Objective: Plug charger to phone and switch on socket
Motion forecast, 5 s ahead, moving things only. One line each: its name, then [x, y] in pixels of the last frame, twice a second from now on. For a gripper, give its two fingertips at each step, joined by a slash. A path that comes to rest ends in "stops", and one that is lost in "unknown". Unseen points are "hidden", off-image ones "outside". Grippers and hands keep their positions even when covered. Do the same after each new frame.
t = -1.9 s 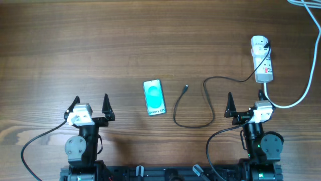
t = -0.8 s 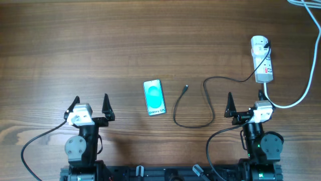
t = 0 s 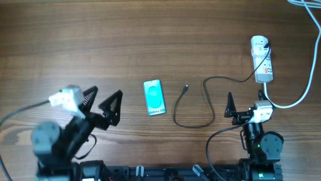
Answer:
robot's left gripper: [98, 88]/[120, 91] [128, 83]/[156, 80] [143, 85]/[167, 77] [141, 94]/[164, 84] [145, 94]/[167, 86] [142, 101]/[164, 94] [143, 103]/[165, 98] [144, 103]/[166, 97] [144, 102]/[166, 97] [144, 102]/[165, 96] [147, 101]/[165, 97]

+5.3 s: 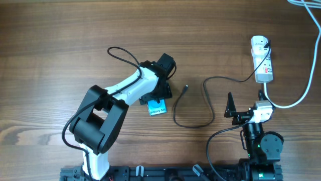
blue-screen smartphone: [155, 98] [155, 96] [156, 94] [159, 81] [149, 63] [147, 60] [149, 61] stops
robot's left gripper: [147, 101]/[165, 97] [147, 101]/[164, 97] [146, 99]/[163, 95] [160, 86]/[170, 73] [148, 72]/[147, 52] [148, 69]/[147, 48] [151, 71]/[151, 50] stops
robot's right gripper: [230, 93]/[258, 91] [230, 93]/[258, 91] [230, 93]/[258, 91] [230, 93]/[258, 91] [230, 93]/[258, 91] [230, 93]/[258, 91] [230, 93]/[258, 91] [230, 92]/[242, 94] [253, 90]/[239, 88] [231, 76]/[252, 84] [215, 103]/[239, 105]

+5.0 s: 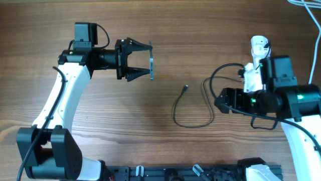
robot's right gripper: [215, 103]/[239, 105] [200, 94]/[230, 92] [208, 76]/[239, 80] [181, 78]/[208, 76] [152, 90]/[180, 83] [145, 65]/[168, 63] [145, 62]/[162, 61] [146, 61]/[160, 60] [148, 60]/[159, 59] [150, 60]/[157, 59] [151, 60]/[153, 60]

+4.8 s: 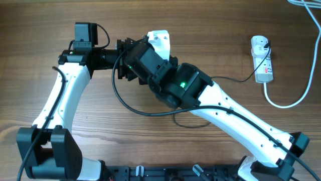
robot's left gripper: [150, 69]/[151, 49] [150, 70]/[151, 49] [150, 73]/[151, 45] [151, 69]/[151, 49] [151, 68]/[151, 51] [151, 68]/[151, 51] [151, 67]/[151, 51] [151, 66]/[151, 52] [151, 64]/[151, 54] [151, 62]/[151, 56] [151, 59]/[151, 58]
robot's right gripper: [151, 60]/[155, 59] [151, 60]/[153, 60] [158, 58]/[159, 59] [158, 56]/[158, 57] [159, 58]/[159, 59] [158, 60]/[158, 61] [157, 61]/[157, 62] [156, 61]/[156, 62] [154, 61]/[154, 62] [153, 60]/[153, 61] [152, 54]/[155, 66]

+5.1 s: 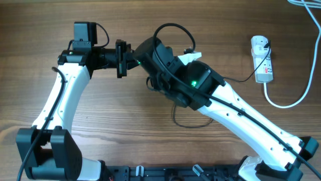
blue-screen smartphone: hidden [149, 57] [144, 58] [139, 59] [131, 60] [123, 61] stops
robot's left gripper: [151, 59]/[151, 58] [149, 58]/[149, 57] [145, 57]/[145, 56] [143, 53]/[143, 53] [126, 61]/[126, 60] stops
robot's right gripper: [152, 51]/[156, 66] [193, 26]/[215, 50] [223, 52]/[249, 71] [202, 71]/[228, 81] [186, 88]/[207, 95] [178, 93]/[195, 100] [179, 91]/[191, 97] [179, 91]/[191, 96] [182, 93]/[189, 97] [183, 95]/[186, 96] [183, 95]/[185, 96]

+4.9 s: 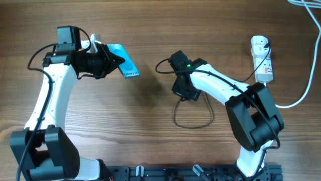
blue-screen smartphone: [123, 61] [123, 61] [123, 60] [131, 50] [140, 47] [148, 51] stops
black charger cable: [208, 95] [208, 95] [209, 94] [205, 93] [202, 92] [202, 90] stops
robot's left gripper: [123, 61]/[124, 61] [123, 62]/[124, 61] [123, 62]/[124, 61] [129, 45]/[130, 44] [142, 47]/[142, 47] [150, 53]/[151, 53] stops
robot's right gripper: [183, 95]/[185, 96] [183, 95]/[185, 96] [182, 92]/[183, 92] [168, 84]/[168, 84] [153, 95]/[154, 95] [155, 87]/[155, 87] stops

